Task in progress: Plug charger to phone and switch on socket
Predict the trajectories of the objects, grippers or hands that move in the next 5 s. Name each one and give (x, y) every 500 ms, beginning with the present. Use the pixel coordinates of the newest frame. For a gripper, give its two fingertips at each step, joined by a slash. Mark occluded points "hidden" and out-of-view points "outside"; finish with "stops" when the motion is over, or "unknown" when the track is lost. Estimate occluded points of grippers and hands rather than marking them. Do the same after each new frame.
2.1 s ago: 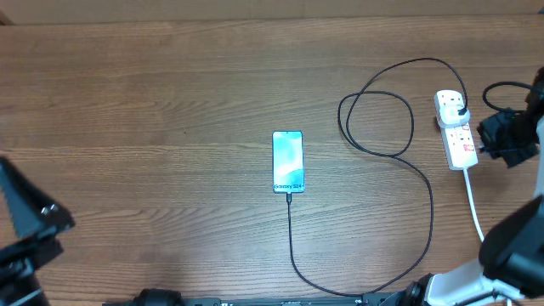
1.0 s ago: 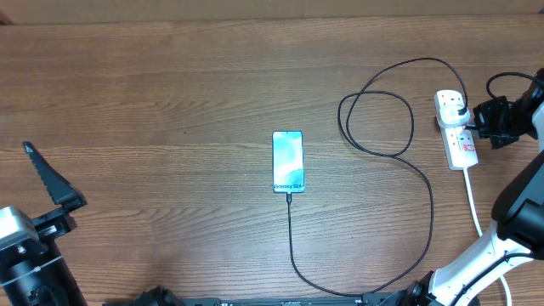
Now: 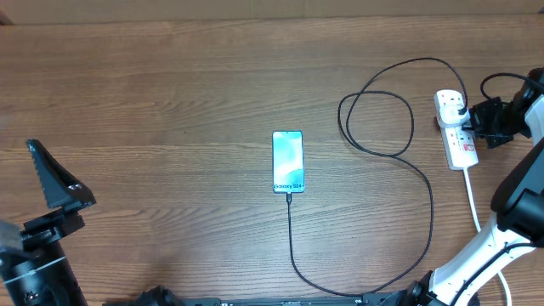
robot's left gripper: outside/(32, 142) outside/(29, 141) outside/(50, 140) outside/(56, 140) outside/(64, 140) (39, 147)/(94, 141) (56, 189)/(128, 205) (35, 225)/(112, 235) (33, 238)/(110, 245) (86, 228)/(141, 221) (142, 302)/(184, 281)
robot's right gripper: (465, 128)/(465, 128) (463, 129)/(463, 129) (460, 131)/(460, 131) (468, 130)/(468, 130) (504, 113)/(504, 113) outside outside outside (508, 291)/(508, 291) outside outside

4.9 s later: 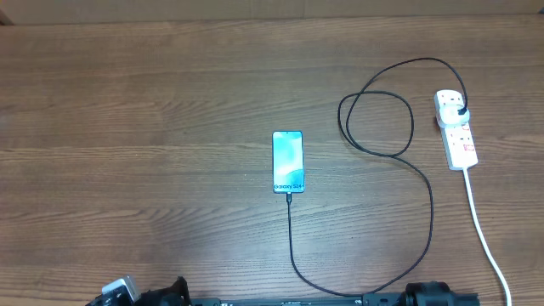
robot's left gripper: (142, 302)/(184, 281) (142, 302)/(184, 281) (142, 302)/(184, 281) (142, 302)/(184, 281) (142, 302)/(184, 281) (142, 302)/(184, 281) (142, 302)/(184, 281) (125, 233)/(170, 223) (152, 176)/(196, 179) (159, 176)/(203, 183) (158, 176)/(203, 183)
robot's right gripper: outside (448, 247)/(504, 241) (395, 170)/(439, 160) (387, 173)/(429, 162) (383, 173)/(422, 168) stops

